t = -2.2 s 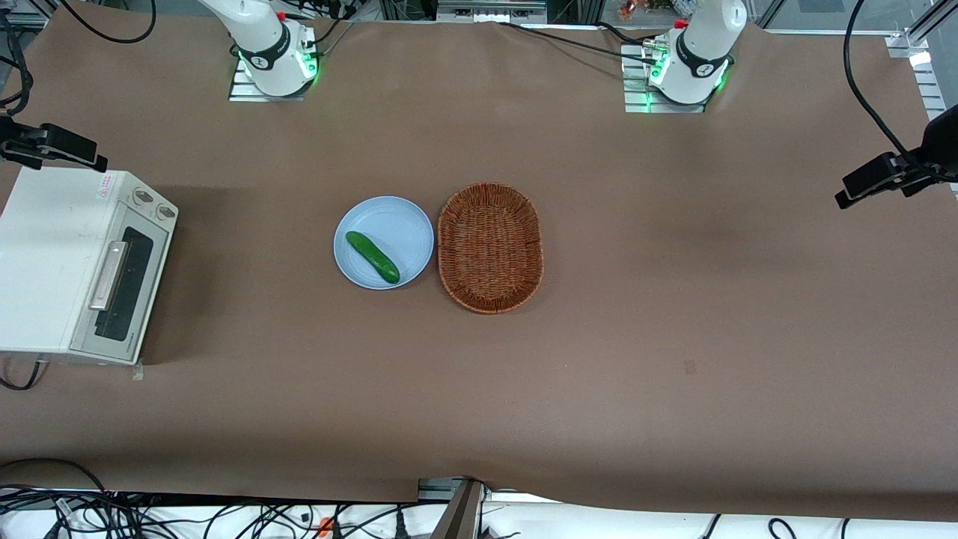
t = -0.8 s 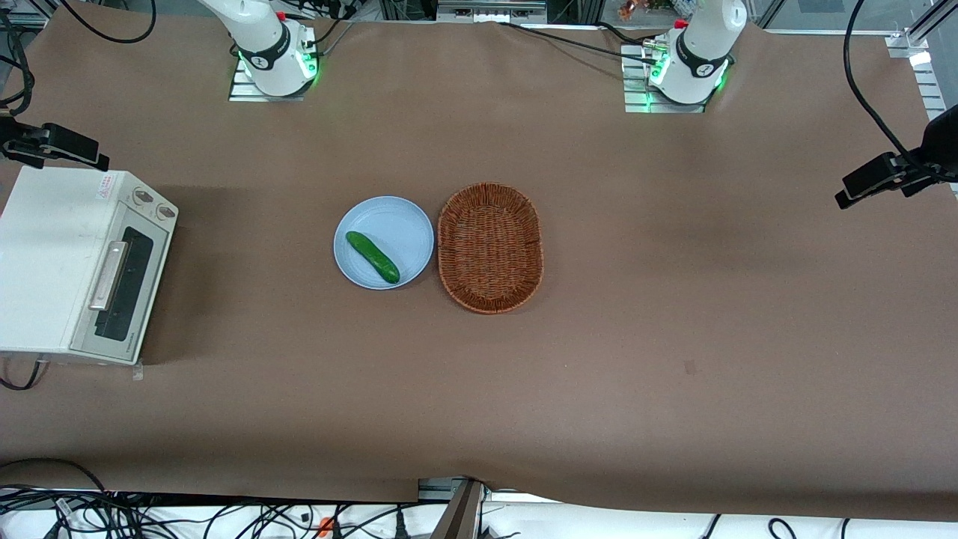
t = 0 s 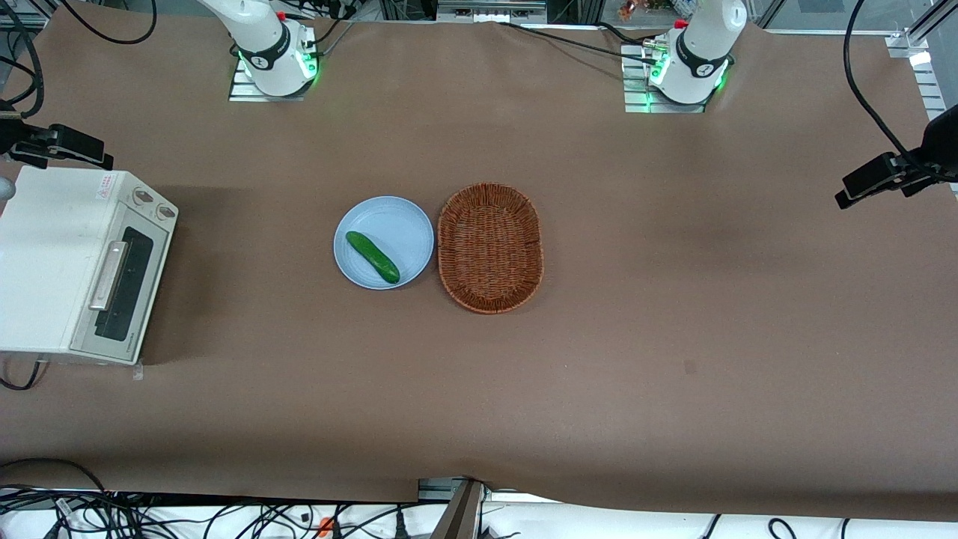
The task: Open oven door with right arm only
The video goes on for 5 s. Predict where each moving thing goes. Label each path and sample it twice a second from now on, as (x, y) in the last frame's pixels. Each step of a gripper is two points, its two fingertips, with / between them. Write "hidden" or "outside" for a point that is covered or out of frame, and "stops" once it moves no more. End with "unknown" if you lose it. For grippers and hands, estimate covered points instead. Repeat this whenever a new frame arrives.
gripper: (49, 163)/(108, 164) (56, 167)/(114, 168) (80, 179)/(137, 179) (115, 193)/(154, 192) (156, 213)/(159, 212) (138, 251)/(139, 251) (110, 257)/(111, 257) (99, 264)/(100, 264) (100, 266)/(101, 266) (105, 268)/(106, 268) (133, 272)/(133, 272)

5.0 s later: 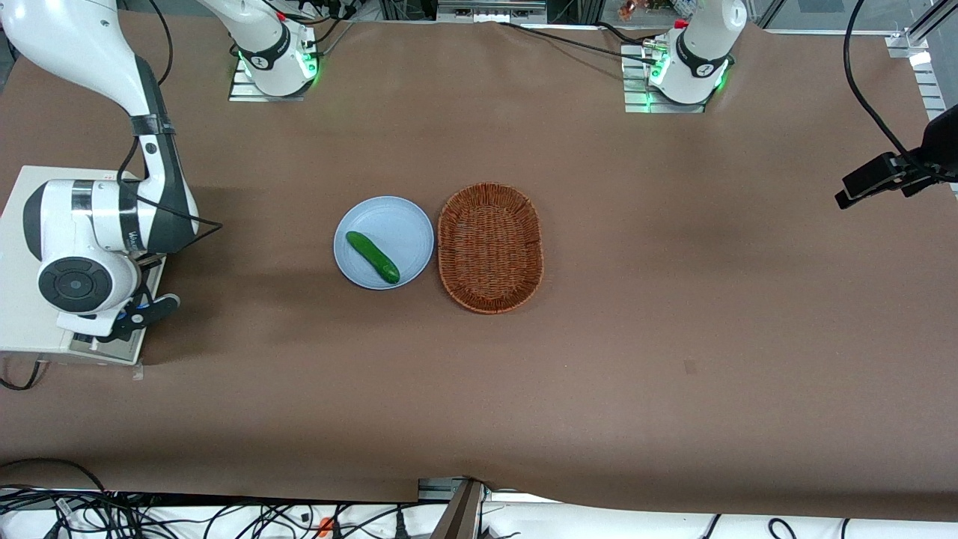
toaster oven door: (129, 284) (144, 286) (167, 290) (183, 295) stops
gripper: (128, 271)/(129, 271) (174, 281)/(175, 281) (213, 292)/(213, 292) (229, 298)/(229, 298) (234, 294)/(234, 293) (258, 288)/(259, 288) (233, 296)/(248, 295) (180, 279)/(225, 272) (141, 237)/(190, 227) (89, 210)/(146, 200) (57, 168)/(118, 169)

